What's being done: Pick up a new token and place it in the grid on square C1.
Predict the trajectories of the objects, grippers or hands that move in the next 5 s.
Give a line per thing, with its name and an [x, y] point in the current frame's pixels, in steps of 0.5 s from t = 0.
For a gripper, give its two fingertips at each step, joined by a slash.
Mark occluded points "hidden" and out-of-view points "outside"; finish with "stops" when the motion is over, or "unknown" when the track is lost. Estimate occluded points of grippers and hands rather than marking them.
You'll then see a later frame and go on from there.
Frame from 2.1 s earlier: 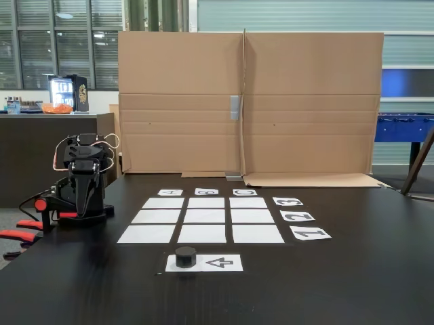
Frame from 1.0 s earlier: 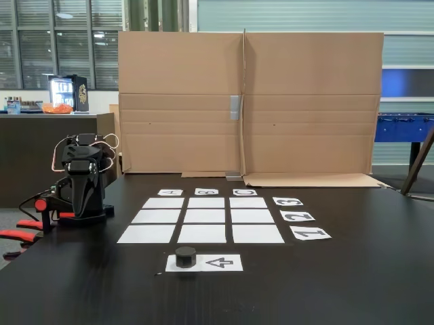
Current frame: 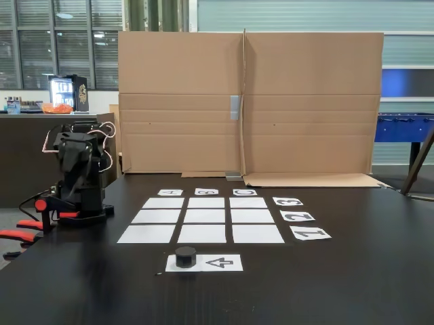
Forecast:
black robot gripper: [65, 197]/[70, 192] [83, 203]/[102, 179] [101, 208]/[135, 166] [123, 217]/[168, 158] [140, 235]/[190, 171] [144, 240]/[196, 178] [145, 246]/[198, 189] [145, 261]/[200, 207] [145, 269]/[200, 218] [139, 271]/[196, 225] [144, 272]/[198, 225]

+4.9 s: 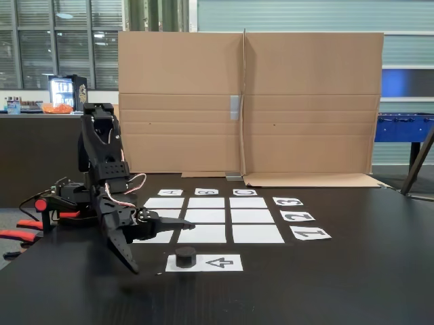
black cylindrical token: [186, 257] [186, 257] [186, 257] [183, 258] [181, 258] [176, 259] [173, 260] [181, 243] [197, 226] [218, 219] [239, 213]
black robot gripper: [137, 274]/[195, 226] [172, 267]/[210, 221] [176, 261]/[214, 219] [175, 262]/[204, 249] [173, 265]/[210, 244] [170, 265]/[196, 254] [168, 265]/[190, 259] [176, 248]/[197, 240] [194, 230]/[213, 223] [217, 222]/[232, 215] [240, 214]/[251, 208]

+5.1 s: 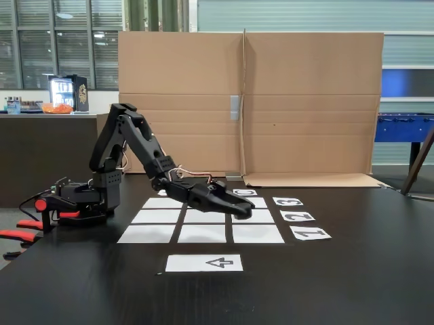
black cylindrical token: [243, 211] [248, 211] [247, 226] [247, 230] stops
black robot gripper: [245, 213]/[255, 207] [251, 213]/[259, 206] [249, 226]/[258, 217] [251, 212]/[260, 194] [253, 191]/[263, 162] [222, 175]/[238, 137] [168, 162]/[194, 115] [107, 163]/[126, 132] [76, 195]/[79, 189] [75, 213]/[77, 211] [76, 214]/[78, 213]

